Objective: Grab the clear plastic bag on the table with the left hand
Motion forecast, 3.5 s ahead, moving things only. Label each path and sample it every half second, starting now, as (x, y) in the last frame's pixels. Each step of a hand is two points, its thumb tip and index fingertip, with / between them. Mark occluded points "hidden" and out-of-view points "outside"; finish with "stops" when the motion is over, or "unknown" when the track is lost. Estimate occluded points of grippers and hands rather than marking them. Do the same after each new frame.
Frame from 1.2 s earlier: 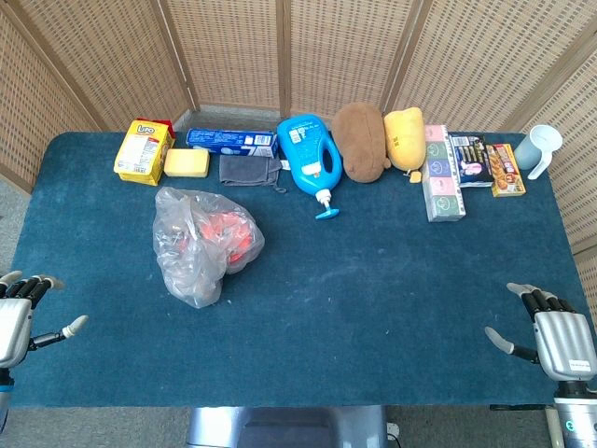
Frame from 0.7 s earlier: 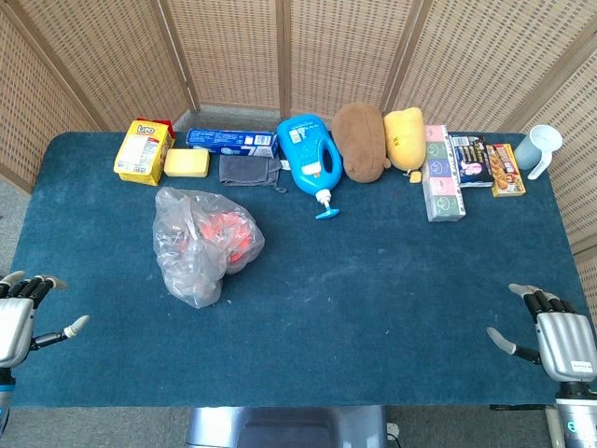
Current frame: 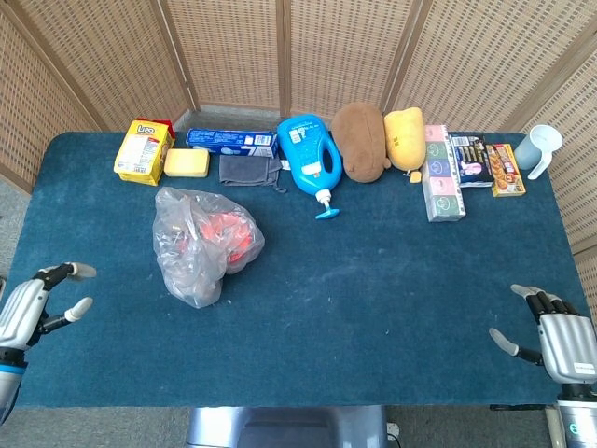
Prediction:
left robot hand: (91, 300)/(94, 273) (112, 269)/(134, 254) (139, 242)/(169, 238) (165, 226)/(193, 230) (187, 208)/(225, 218) (190, 185)/(236, 198) (186, 182)/(220, 184) (176, 167)/(196, 170)
right robot hand: (490, 329)/(511, 287) (493, 330)/(515, 288) (495, 331)/(519, 291) (501, 333)/(526, 293) (507, 337)/(531, 297) stops

